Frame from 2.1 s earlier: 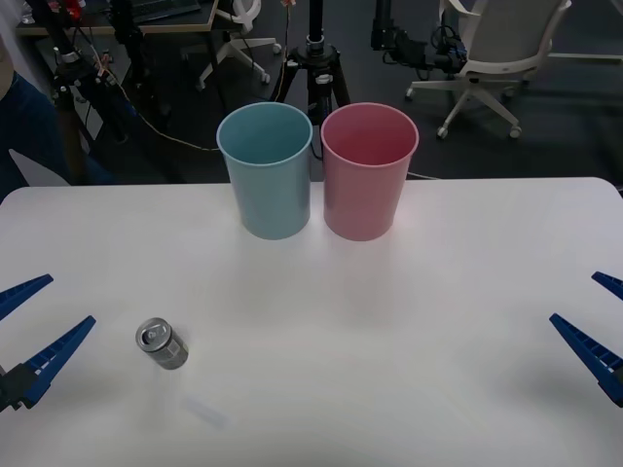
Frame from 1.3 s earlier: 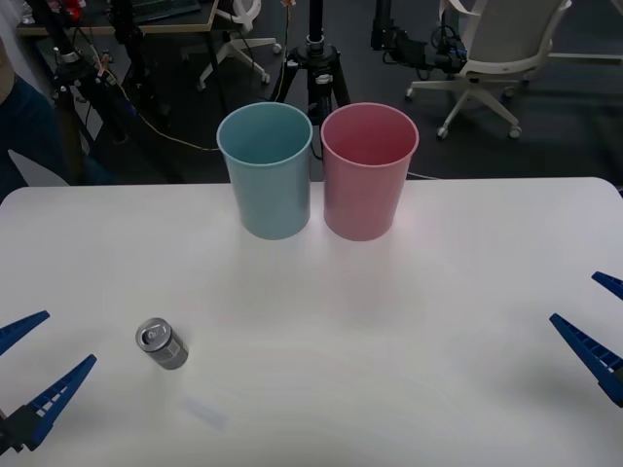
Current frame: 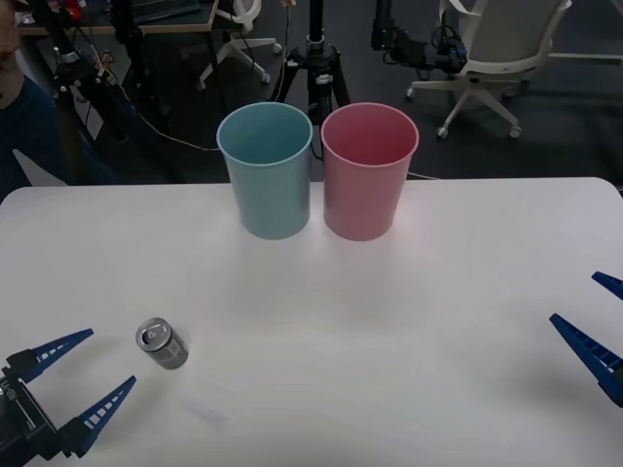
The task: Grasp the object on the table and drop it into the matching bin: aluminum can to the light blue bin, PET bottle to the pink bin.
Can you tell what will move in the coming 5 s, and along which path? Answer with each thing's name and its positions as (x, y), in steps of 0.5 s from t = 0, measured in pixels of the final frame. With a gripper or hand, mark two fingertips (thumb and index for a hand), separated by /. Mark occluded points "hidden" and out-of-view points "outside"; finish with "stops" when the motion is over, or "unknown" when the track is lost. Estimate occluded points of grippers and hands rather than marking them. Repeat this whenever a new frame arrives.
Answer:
silver aluminum can: (162, 343) (162, 343) (162, 343) (162, 343) (160, 342) (159, 340) (153, 331) (139, 307) (119, 263) (103, 217) (109, 165)
left gripper: (92, 331)/(134, 377) (105, 329)/(146, 373) (128, 318)/(168, 359) (144, 310)/(187, 349) (149, 314)/(184, 342) (154, 320)/(179, 335) (150, 313)/(172, 323) (136, 288)/(159, 297) (118, 244)/(141, 253) (104, 197)/(127, 206) (111, 145)/(136, 153)
human hand: (1, 47)/(4, 63) (1, 49)/(7, 68) (3, 43)/(14, 66) (7, 39)/(21, 64) (8, 38)/(22, 62) (9, 37)/(22, 60) (6, 33)/(15, 53) (2, 27)/(7, 47) outside outside outside

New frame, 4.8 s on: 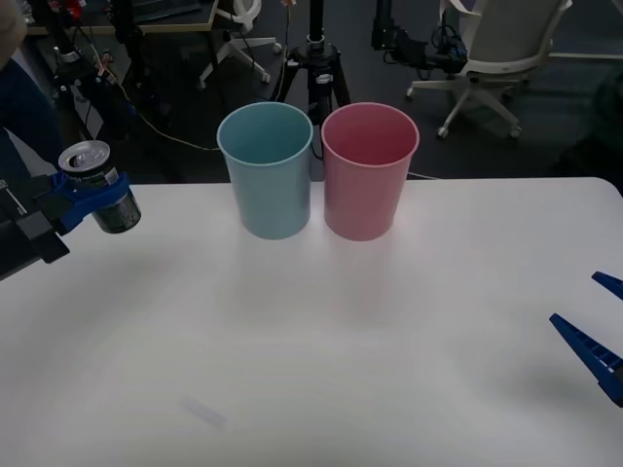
silver aluminum can: (99, 187) (126, 133) (174, 84) (222, 67) (248, 71) (258, 74) hidden hidden (271, 178) hidden hidden
left gripper: (101, 166)/(126, 175) (128, 114)/(152, 121) (176, 65)/(199, 72) (223, 53)/(243, 59) (249, 58)/(270, 64) (259, 61)/(279, 66) (258, 53)/(297, 69) (253, 49)/(303, 71) (233, 57)/(281, 79) (187, 77)/(233, 105) (138, 121)/(186, 153)

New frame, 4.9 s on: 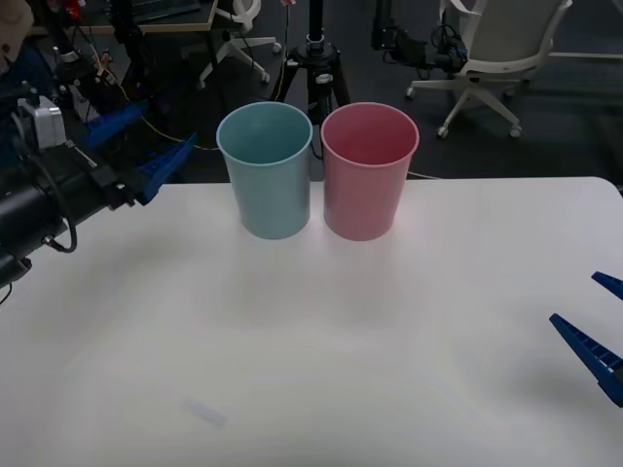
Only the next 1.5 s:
left gripper: (147, 104)/(196, 136) (112, 167)/(161, 201) (86, 212)/(134, 251) (72, 246)/(120, 285)

